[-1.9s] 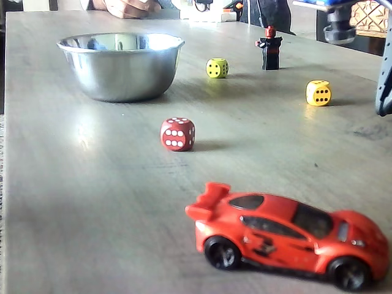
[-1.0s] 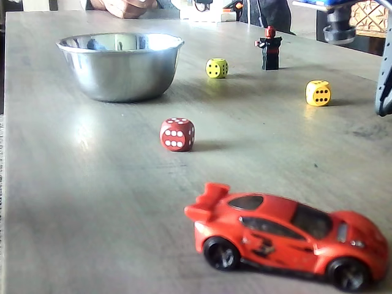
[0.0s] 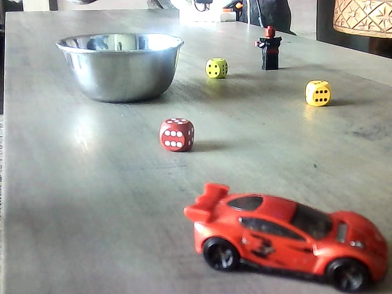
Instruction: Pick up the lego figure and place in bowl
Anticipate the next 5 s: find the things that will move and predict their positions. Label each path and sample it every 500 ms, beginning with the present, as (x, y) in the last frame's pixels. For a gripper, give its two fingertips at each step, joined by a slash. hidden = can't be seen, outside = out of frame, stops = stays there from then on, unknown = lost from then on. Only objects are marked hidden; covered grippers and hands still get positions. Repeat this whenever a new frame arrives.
robot gripper: outside outside outside outside outside outside (269, 7)/(273, 8) (272, 15)/(276, 16) (274, 22)/(278, 25) (269, 19)/(279, 22) (244, 9)/(279, 15)

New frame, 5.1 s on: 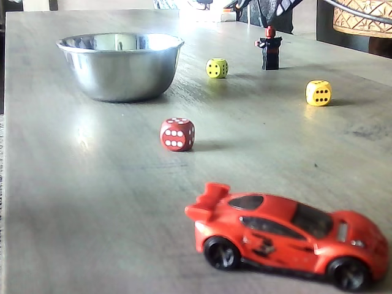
robot gripper: (238, 7)/(279, 14) (244, 22)/(281, 28) (243, 27)/(280, 33) (243, 38)/(281, 44) (244, 51)/(282, 56) (246, 60)/(285, 63) (246, 60)/(285, 63) (246, 61)/(285, 64) (246, 61)/(285, 65) (243, 62)/(282, 65) (240, 62)/(279, 66)

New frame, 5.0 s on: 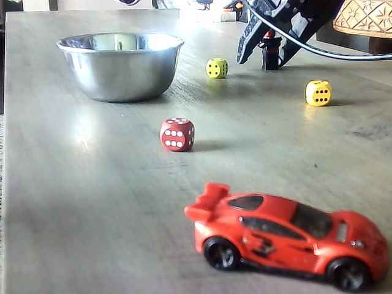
black and red lego figure: (270, 49) (270, 49) (274, 48) (253, 28) (232, 8) hidden hidden (134, 9) hidden hidden hidden
robot gripper: (240, 62)/(279, 66) (243, 63)/(279, 66) (263, 64)/(279, 66) (242, 43)/(257, 45) (221, 21)/(236, 24) outside outside outside outside outside outside

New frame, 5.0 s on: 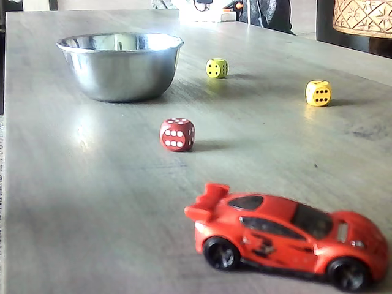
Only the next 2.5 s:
robot gripper: outside outside outside outside (379, 20)/(384, 20) (382, 59)/(386, 59)

